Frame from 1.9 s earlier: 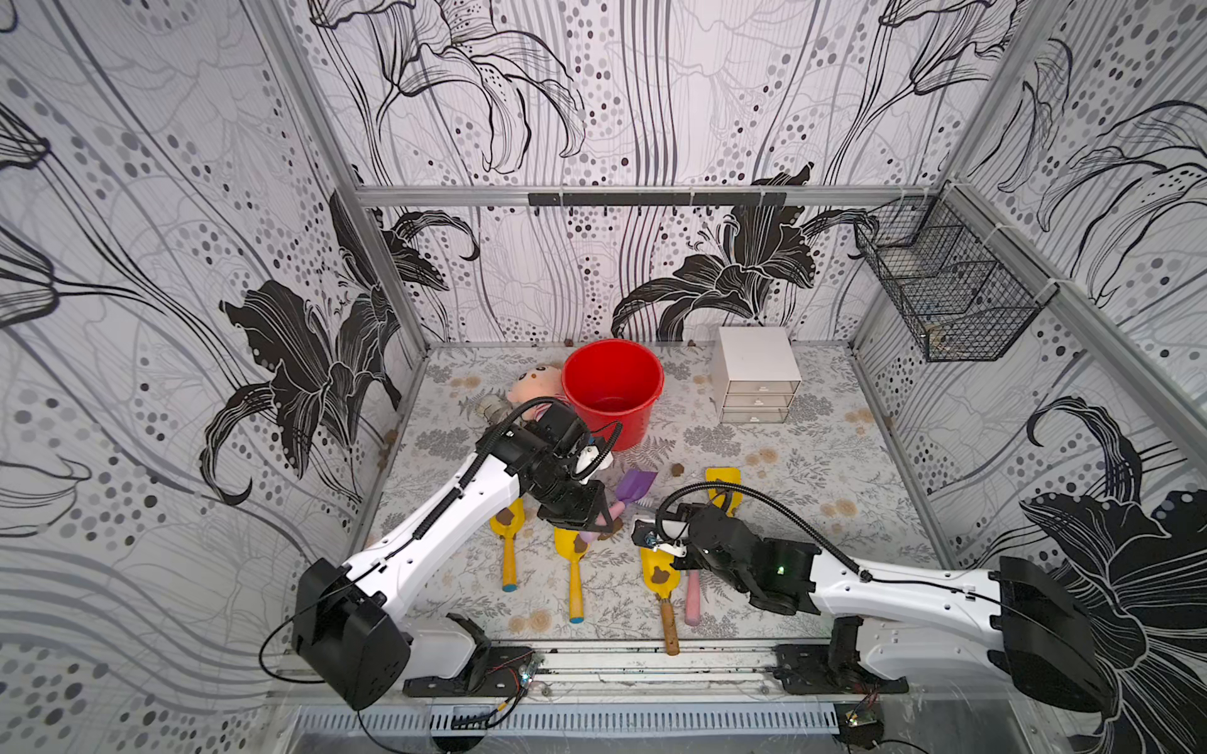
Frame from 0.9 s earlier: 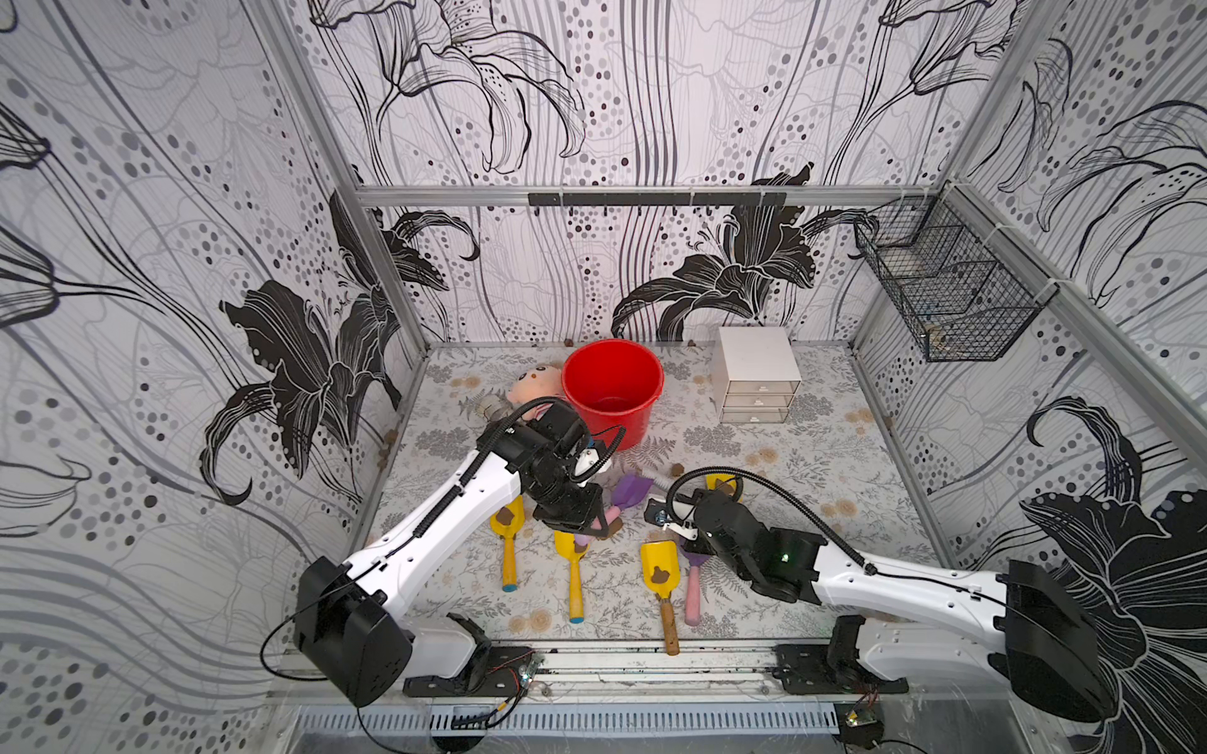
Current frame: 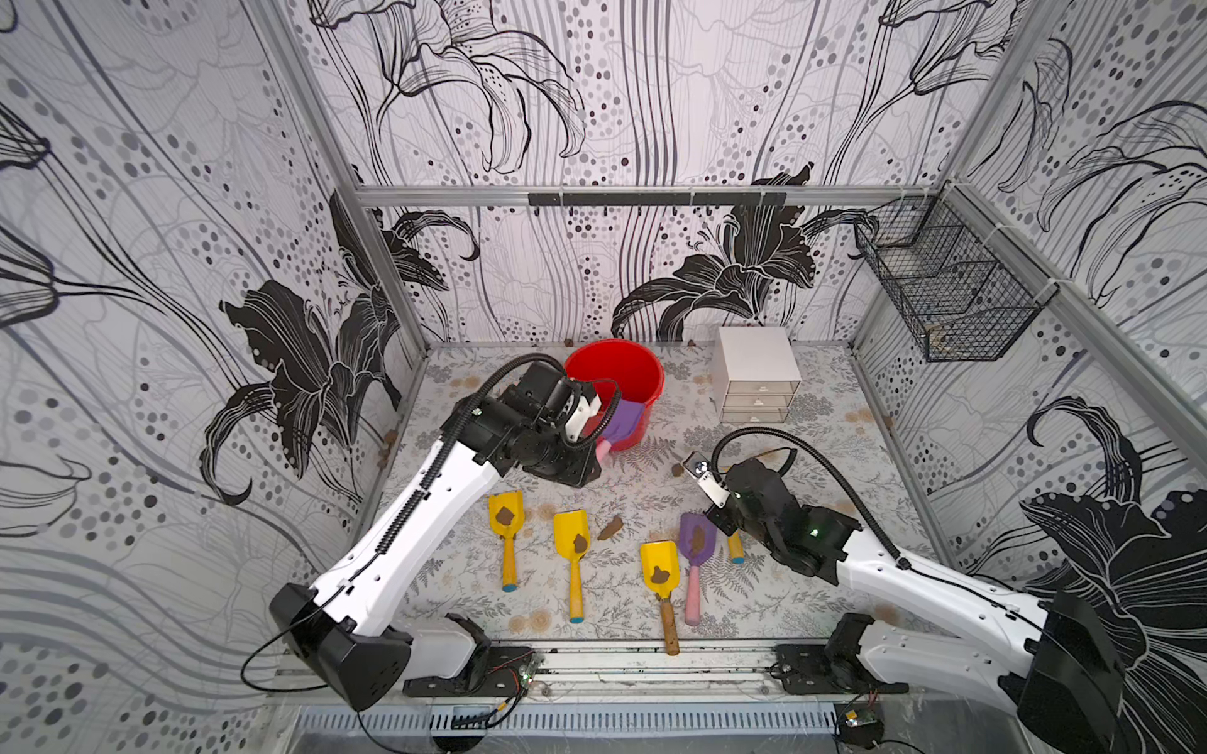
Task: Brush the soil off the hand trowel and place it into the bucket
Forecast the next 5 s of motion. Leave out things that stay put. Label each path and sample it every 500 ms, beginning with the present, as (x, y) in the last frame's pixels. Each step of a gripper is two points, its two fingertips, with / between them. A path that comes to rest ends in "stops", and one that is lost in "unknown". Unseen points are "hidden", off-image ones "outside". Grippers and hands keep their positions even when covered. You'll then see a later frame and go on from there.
purple trowel with pink handle: (613, 432) (619, 366) (617, 375) (613, 388) (609, 400) stops
robot's left gripper: (586, 469)/(596, 472) (594, 395)/(605, 398) (590, 398)/(600, 401) (588, 400)/(598, 403) (587, 394)/(598, 398) (587, 388)/(607, 395) (562, 401)/(588, 404) (540, 553)/(569, 552) (564, 594)/(593, 593) (575, 599)/(592, 599) (573, 596)/(584, 596)

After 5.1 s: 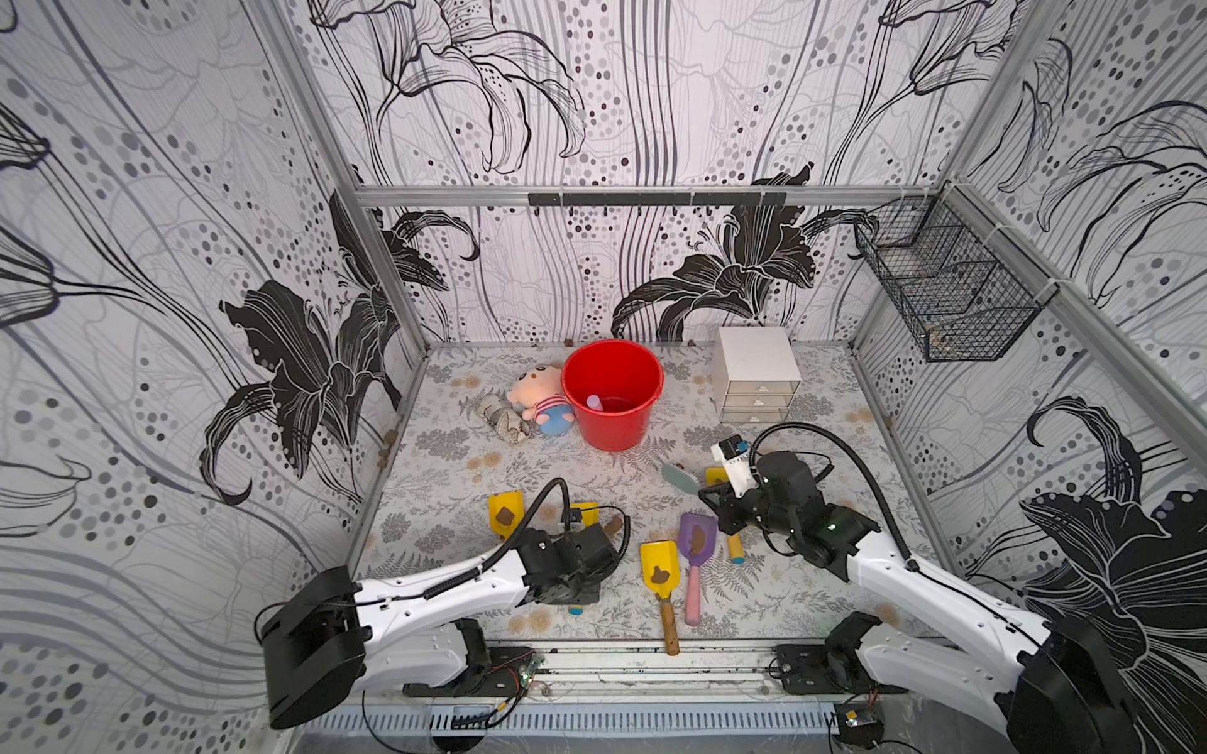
yellow trowel with blue tip: (581, 547) (588, 492) (604, 490) (613, 498) stops
grey-green hand brush: (690, 483) (679, 483) (667, 494) (649, 498) (657, 486) (646, 498) (660, 483) (657, 486) (656, 487) (670, 467) (675, 466)
robot's left gripper: (575, 586)/(586, 586) (580, 529)/(591, 530) (584, 521)/(594, 525) (590, 530)/(600, 535) stops
robot's right gripper: (700, 494)/(702, 493) (691, 490)/(693, 490) (681, 496)/(682, 496) (657, 506)/(658, 506) (675, 484)/(676, 484) (658, 506)/(659, 506) (672, 492)/(673, 492) (684, 480)/(685, 480) (662, 499)/(663, 499) (678, 476)/(679, 477) (677, 480)/(678, 481)

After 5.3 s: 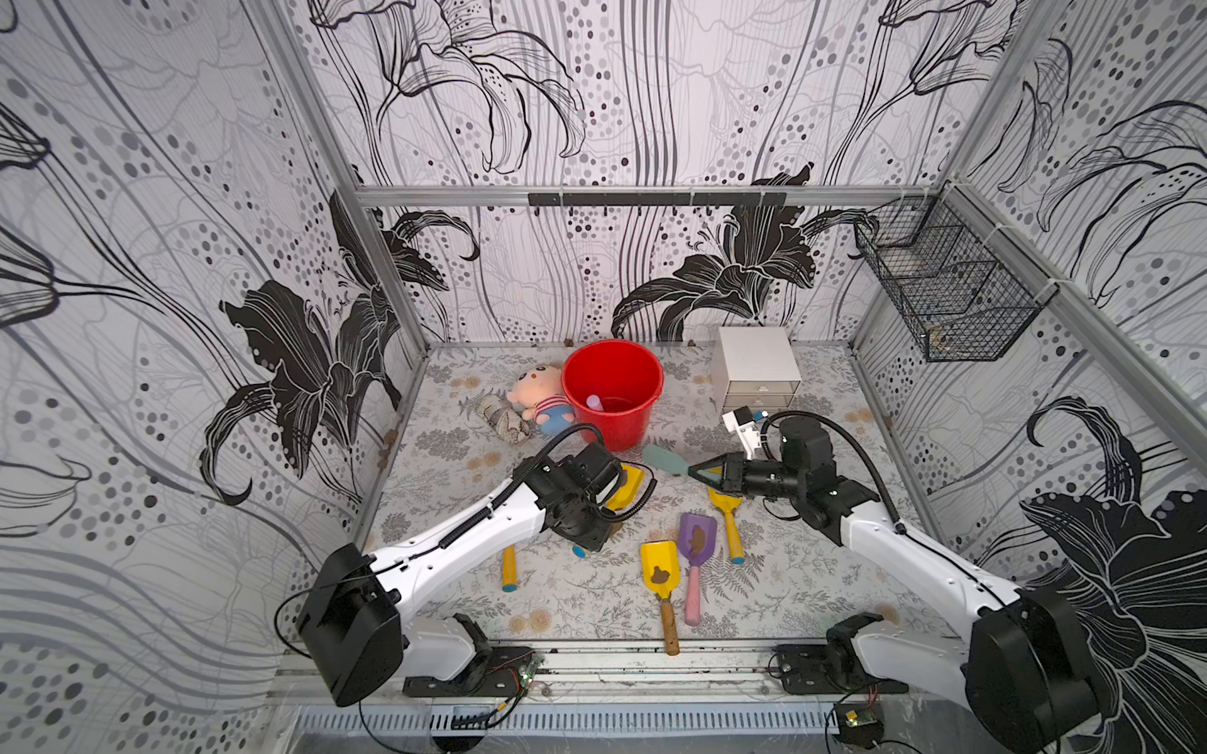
grey-green hand brush: (677, 466) (643, 496) (662, 473) (663, 477) (676, 476) (670, 501) (649, 545) (654, 542) (658, 538) stops
robot's right gripper: (690, 471)/(691, 471) (656, 499)/(657, 499) (685, 468)/(686, 469) (655, 496)/(656, 497) (705, 466)/(706, 466) (680, 513)/(681, 510) (650, 527)/(651, 524) (657, 528)/(657, 526) (667, 531)/(667, 528) (661, 542)/(662, 539) (676, 543)/(677, 540)

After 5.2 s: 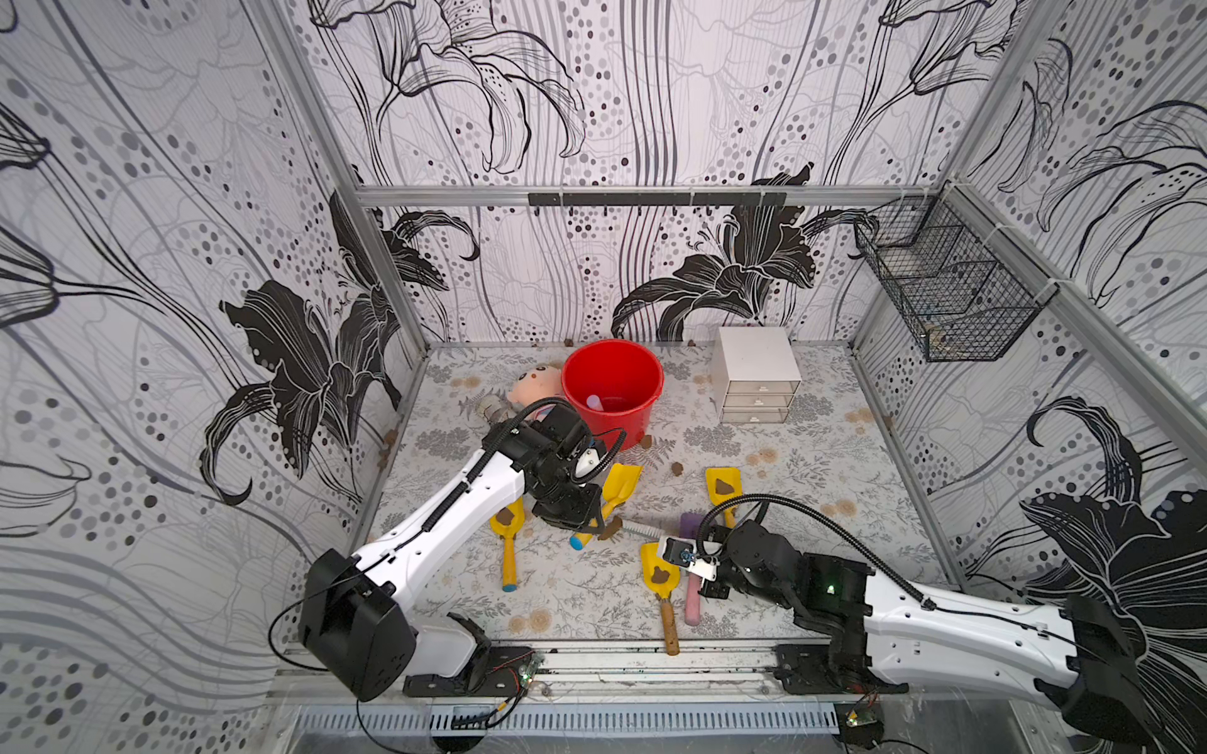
robot's right gripper: (672, 547)/(673, 544) (662, 532)/(663, 529) (662, 529)/(663, 526) (665, 535)/(666, 532) (656, 520)/(657, 518) (655, 526)/(656, 523) (664, 514)/(665, 512) (656, 524)/(657, 522) (662, 518)/(663, 516) (665, 517)/(666, 514) (656, 528)/(656, 526)

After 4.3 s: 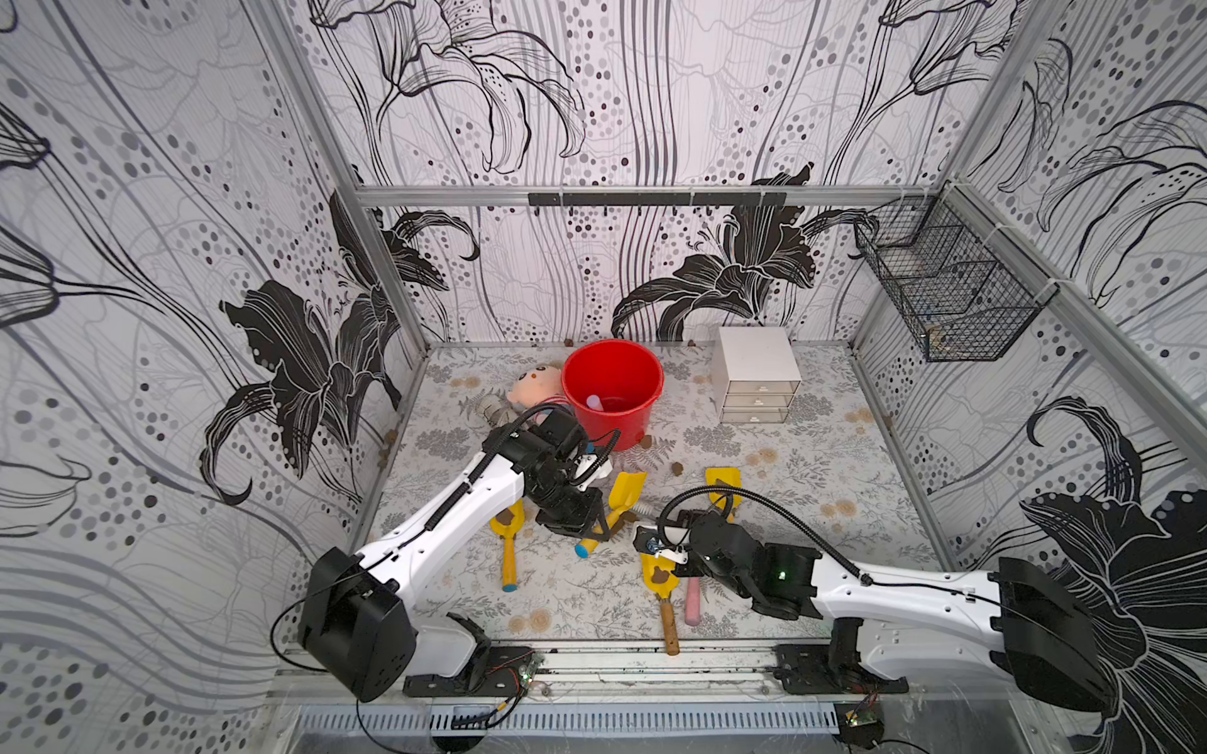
yellow trowel with blue tip: (613, 507) (612, 511) (612, 515) (611, 518) (609, 508) (607, 498) (605, 467) (603, 406) (602, 370) stops
grey-green hand brush: (654, 526) (654, 527) (654, 528) (654, 530) (675, 504) (696, 477) (708, 462) (705, 462) (703, 462) (702, 464) (696, 469)
robot's left gripper: (598, 537)/(608, 538) (595, 538)/(605, 539) (595, 538)/(604, 539) (594, 546)/(604, 548) (594, 546)/(604, 547) (592, 543)/(602, 545) (585, 471)/(595, 473) (581, 403)/(591, 404) (577, 395)/(586, 396) stops
robot's right gripper: (660, 522)/(660, 520) (656, 531)/(656, 528) (669, 513)/(670, 510) (665, 513)/(665, 510) (660, 521)/(660, 518) (689, 489)/(690, 487) (716, 469)/(718, 467) (712, 474)/(713, 472) (711, 475)/(713, 473) stops

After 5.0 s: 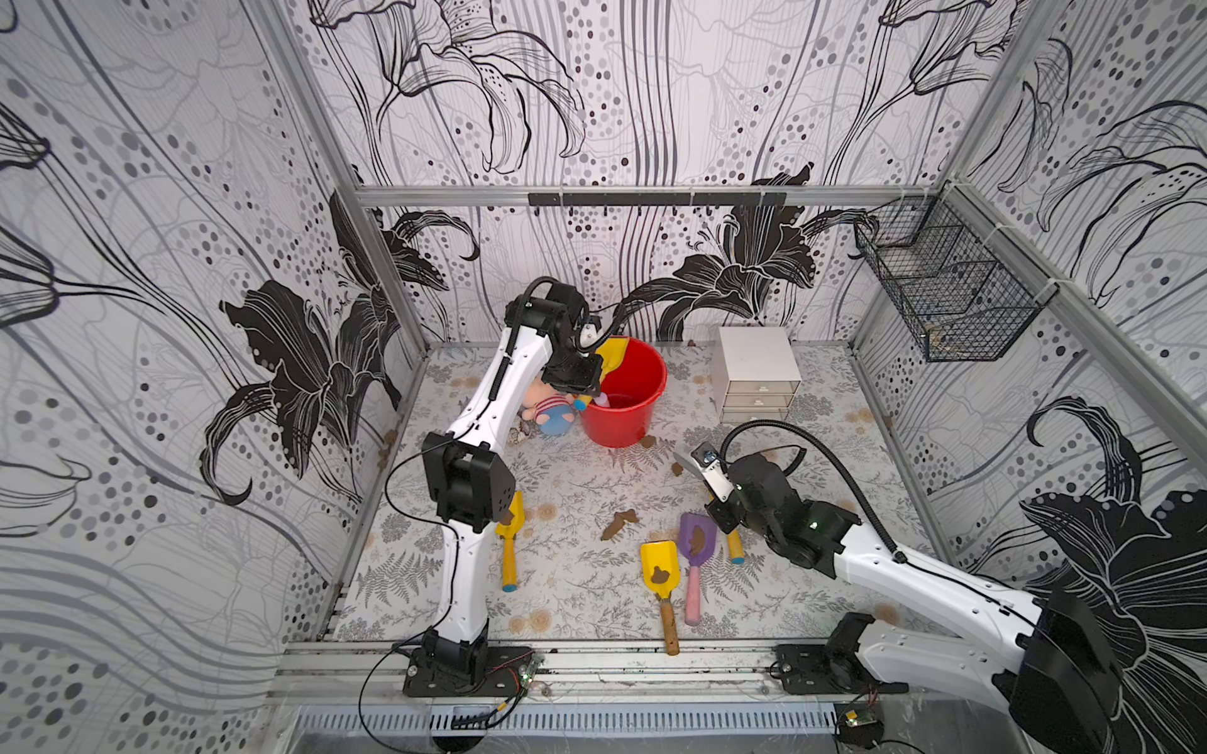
yellow trowel with blue tip: (603, 366) (594, 362) (602, 371) (601, 389) (600, 400) stops
yellow trowel with blue tip: (507, 532) (507, 532) (507, 532) (507, 532) (507, 532) (507, 532) (507, 532) (507, 532) (508, 532) (532, 527) (563, 519)
grey-green hand brush: (696, 469) (696, 469) (696, 469) (696, 469) (696, 469) (689, 474) (677, 481) (665, 489) (660, 492) (665, 488) (671, 484)
robot's left gripper: (581, 388)/(590, 389) (575, 384)/(584, 385) (578, 393)/(588, 395) (580, 396)/(591, 398) (581, 384)/(595, 386) (546, 397)/(569, 397) (500, 537)/(528, 524) (495, 554)/(523, 537) (504, 570)/(526, 554) (532, 545)/(541, 541) (568, 535)/(577, 533)
robot's right gripper: (707, 483)/(709, 481) (706, 482)/(708, 480) (705, 481)/(707, 479) (705, 481)/(707, 479) (705, 481)/(707, 479) (689, 491)/(691, 489) (671, 497)/(672, 495) (667, 499)/(669, 498) (667, 500)/(669, 499) (669, 498)/(671, 497) (679, 493)/(681, 492)

